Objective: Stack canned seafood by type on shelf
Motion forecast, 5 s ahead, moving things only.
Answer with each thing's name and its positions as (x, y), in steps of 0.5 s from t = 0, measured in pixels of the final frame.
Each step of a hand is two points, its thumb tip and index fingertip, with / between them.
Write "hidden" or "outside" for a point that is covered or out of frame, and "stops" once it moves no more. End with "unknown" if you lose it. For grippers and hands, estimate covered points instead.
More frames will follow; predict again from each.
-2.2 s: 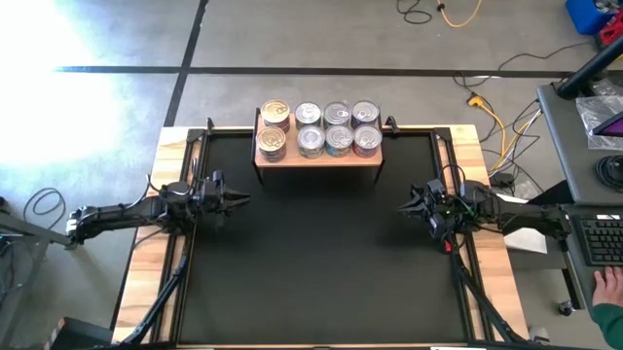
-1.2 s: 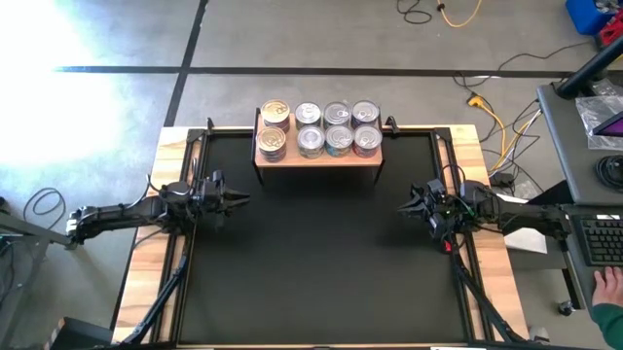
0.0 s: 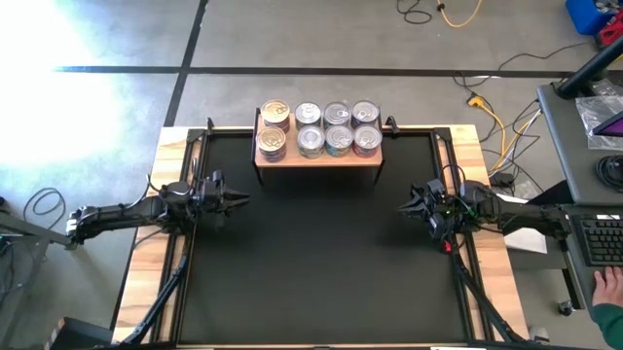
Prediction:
human hand: (621, 282)/(618, 267) (621, 282)/(618, 267) (621, 282)/(618, 267) (621, 282)/(618, 267) (621, 282)/(618, 268) (621, 283)/(619, 270) (621, 284)/(620, 272) (621, 286)/(620, 273) (621, 288)/(620, 274) (621, 289)/(617, 274) (621, 287)/(601, 273)

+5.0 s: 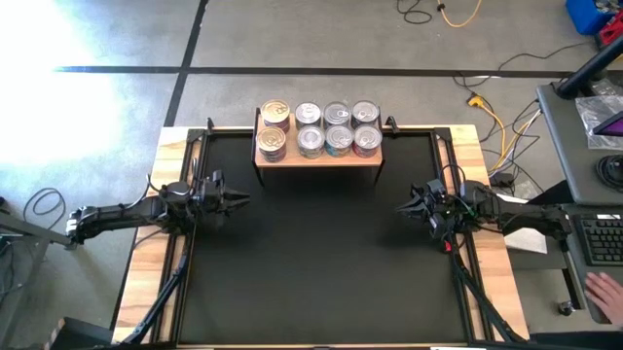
human hand: (621, 287)/(601, 273) (621, 278)/(601, 262) (621, 266)/(607, 253) (621, 248)/(599, 239) (621, 249)/(598, 240) (620, 248)/(598, 240) (620, 252)/(600, 243) (621, 260)/(614, 250) (621, 262)/(611, 251) (621, 268)/(606, 254) (621, 272)/(599, 254)

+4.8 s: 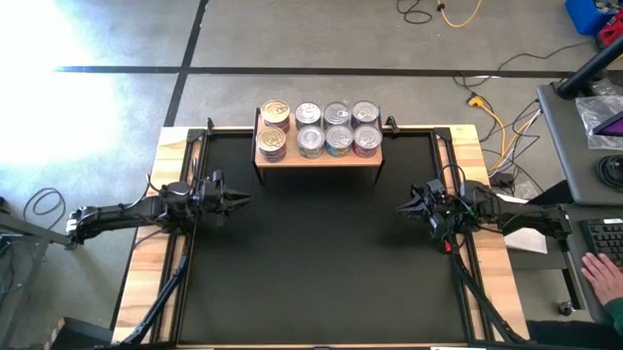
human hand: (621, 271)/(601, 254) (621, 271)/(599, 253) (621, 265)/(605, 250) (621, 263)/(606, 249) (620, 252)/(601, 246) (620, 249)/(602, 243) (620, 249)/(604, 242) (621, 255)/(608, 245) stops

